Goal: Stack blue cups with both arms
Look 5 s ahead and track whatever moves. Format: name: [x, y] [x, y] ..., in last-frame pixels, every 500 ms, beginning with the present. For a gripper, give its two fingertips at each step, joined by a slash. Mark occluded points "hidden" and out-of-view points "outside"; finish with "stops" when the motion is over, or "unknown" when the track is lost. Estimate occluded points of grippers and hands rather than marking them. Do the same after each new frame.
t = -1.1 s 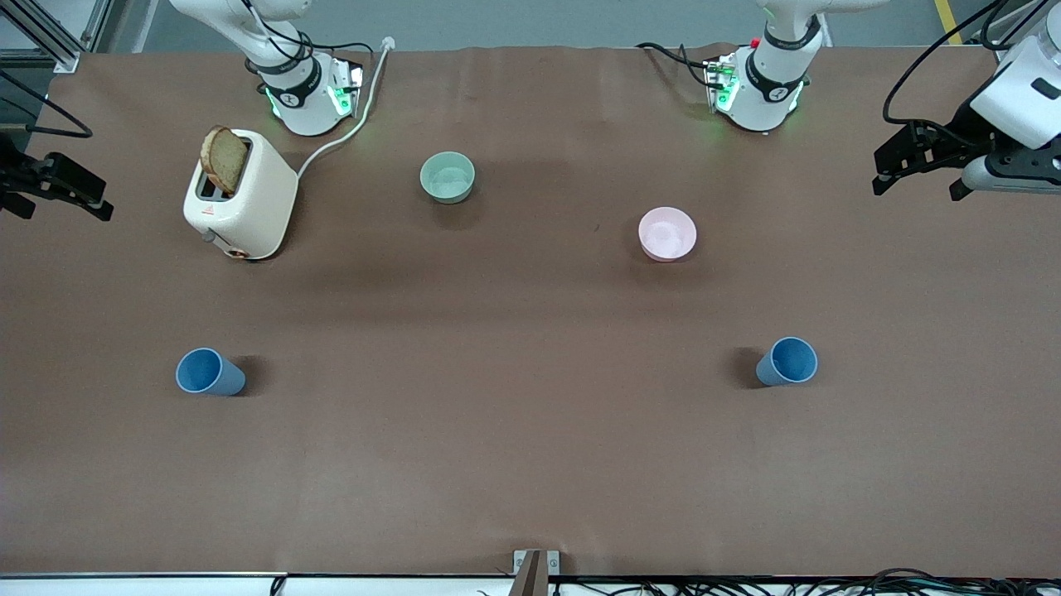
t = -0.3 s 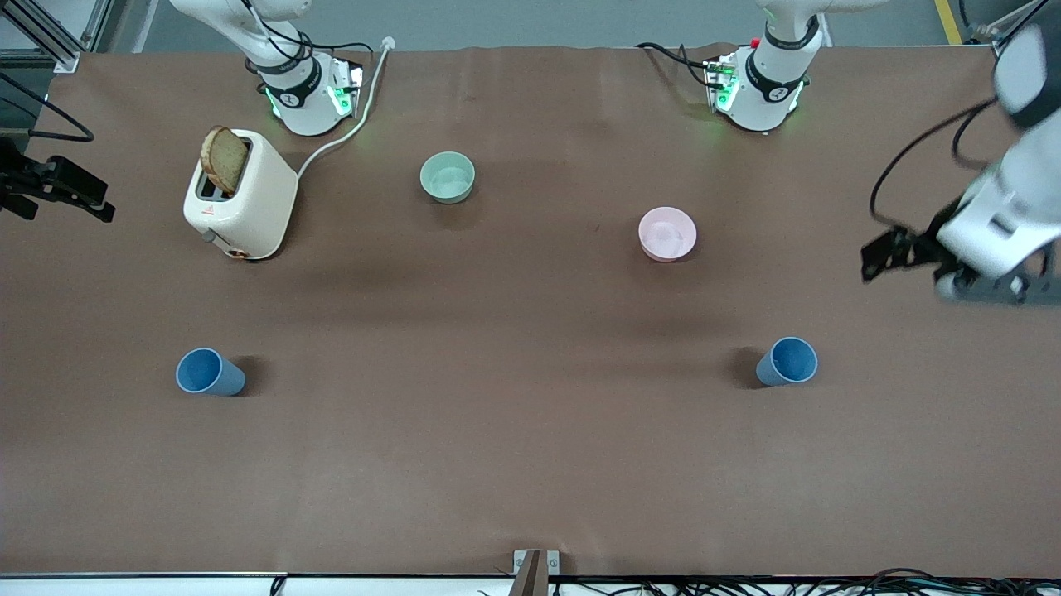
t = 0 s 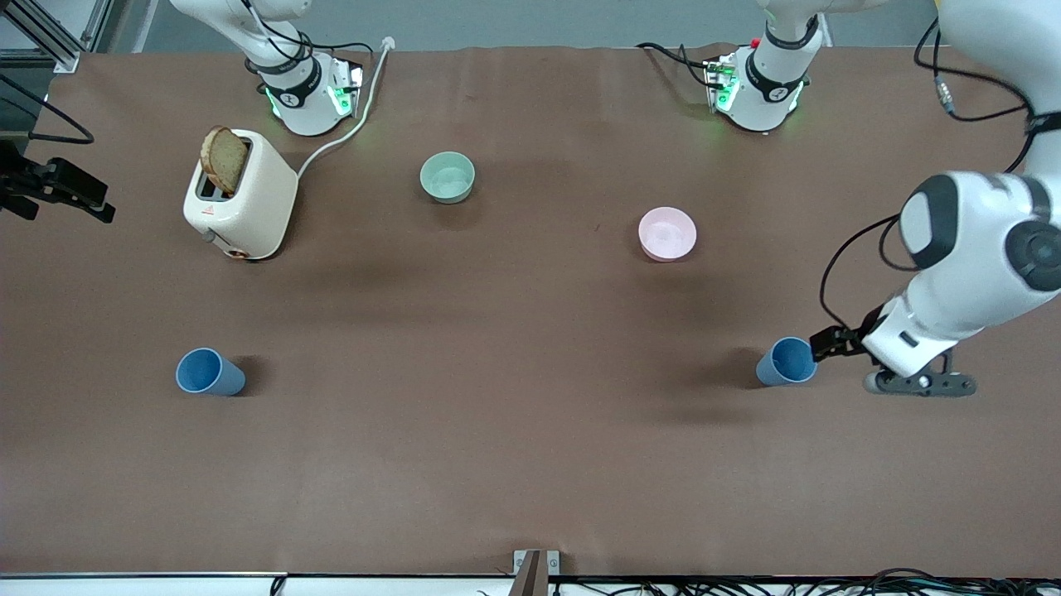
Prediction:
blue cup: [787, 363] [787, 363] [734, 347] [650, 324] [565, 300] [519, 295] stops
blue cup: [209, 372] [209, 372] [209, 372] [209, 372] [209, 372] [201, 366] [170, 336] [192, 302] [317, 283] [443, 263] [525, 253]
robot's left gripper: [819, 355]/[874, 358] [792, 366]/[828, 367] [799, 363]/[804, 363] [744, 359]/[746, 359] [589, 296]/[591, 296] [532, 288]/[534, 288] [537, 317]/[568, 311] [710, 311]/[777, 301] [840, 242]/[915, 245] [866, 203]/[939, 206] [862, 198]/[936, 203]
robot's right gripper: [37, 213]/[109, 216] [44, 234]/[112, 238] [83, 306]/[140, 311] [136, 355]/[184, 360] [165, 366]/[206, 368] [187, 370]/[194, 370] [140, 334]/[142, 334] [168, 304]/[170, 304] [355, 265]/[357, 265] [471, 242]/[473, 242] [506, 249]/[508, 249]

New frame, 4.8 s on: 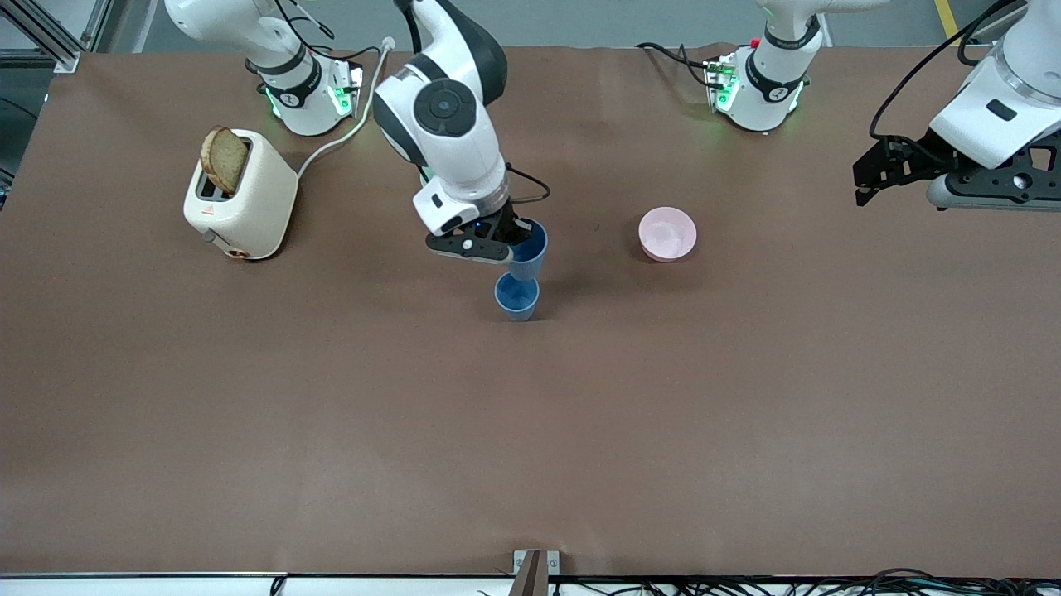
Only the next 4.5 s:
blue cup: [526, 250] [524, 258] [523, 265] [520, 275] [516, 285] stops
robot's right gripper: [501, 247]/[503, 248] [512, 249]/[514, 250] [499, 262]/[502, 263] [497, 268]/[500, 269] [494, 273]/[500, 274] [457, 278]/[495, 285] [256, 289]/[312, 301] [87, 235]/[148, 248] outside/[45, 190] outside/[52, 185]

